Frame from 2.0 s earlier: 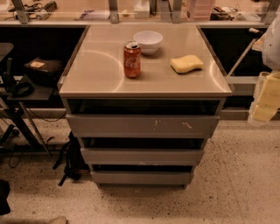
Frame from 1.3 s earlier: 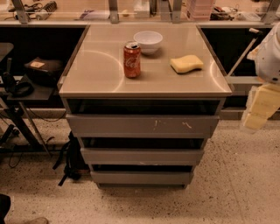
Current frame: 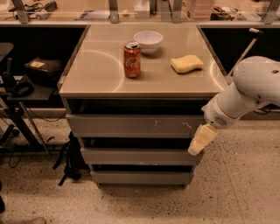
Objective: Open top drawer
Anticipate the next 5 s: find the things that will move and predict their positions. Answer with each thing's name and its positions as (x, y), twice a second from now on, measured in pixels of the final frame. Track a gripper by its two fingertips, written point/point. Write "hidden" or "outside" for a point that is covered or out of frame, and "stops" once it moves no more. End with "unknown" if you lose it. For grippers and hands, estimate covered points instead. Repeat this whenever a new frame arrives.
robot gripper: (203, 109)/(192, 153) (185, 116)/(175, 161) (175, 116)/(165, 161) (174, 112)/(164, 156) (171, 102)/(160, 142) (171, 102)/(161, 142) (171, 103)/(161, 142) (179, 108)/(167, 152) (179, 109)/(168, 148) (178, 113)/(169, 136) (178, 116)/(170, 134)

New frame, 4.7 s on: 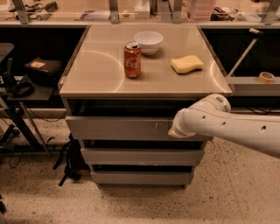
grey top drawer: (143, 106) (143, 107) (143, 107) (143, 109) (143, 110) (142, 113) (142, 114) (143, 115) (143, 117) (143, 118) (142, 121)
robot gripper: (178, 115)/(169, 133) (178, 117)/(170, 134) (178, 118)/(170, 135) (178, 119)/(171, 136) (177, 121)/(171, 138) (175, 124)/(171, 140) (175, 126)/(171, 141) (176, 128)/(172, 142) (177, 130)/(173, 144) (177, 132)/(174, 146) (178, 136)/(175, 151)

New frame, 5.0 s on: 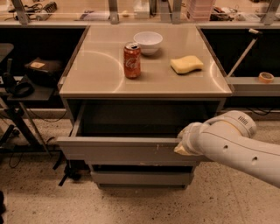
grey top drawer: (142, 121) (141, 123) (141, 124) (142, 126) (142, 127) (141, 129) (140, 131) (141, 133) (141, 135) (141, 136) (140, 138)
robot gripper: (178, 136)/(175, 151) (179, 138)/(176, 153) (180, 139)/(177, 155) (182, 141)/(178, 157) (184, 142)/(179, 158) (185, 145)/(180, 161) (185, 149)/(182, 165) (187, 152)/(183, 168) (188, 153)/(184, 169) (189, 156)/(185, 172) (190, 158)/(186, 175)

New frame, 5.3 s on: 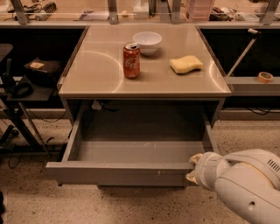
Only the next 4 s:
grey top drawer: (140, 140) (140, 141) (140, 142) (140, 143) (140, 144) stops
robot gripper: (190, 160)/(187, 177) (191, 162)/(188, 178) (192, 163)/(189, 180) (193, 164)/(190, 181) (193, 166)/(190, 184) (194, 168)/(190, 186) (194, 169)/(190, 187) (196, 164)/(189, 192) (203, 151)/(186, 208)

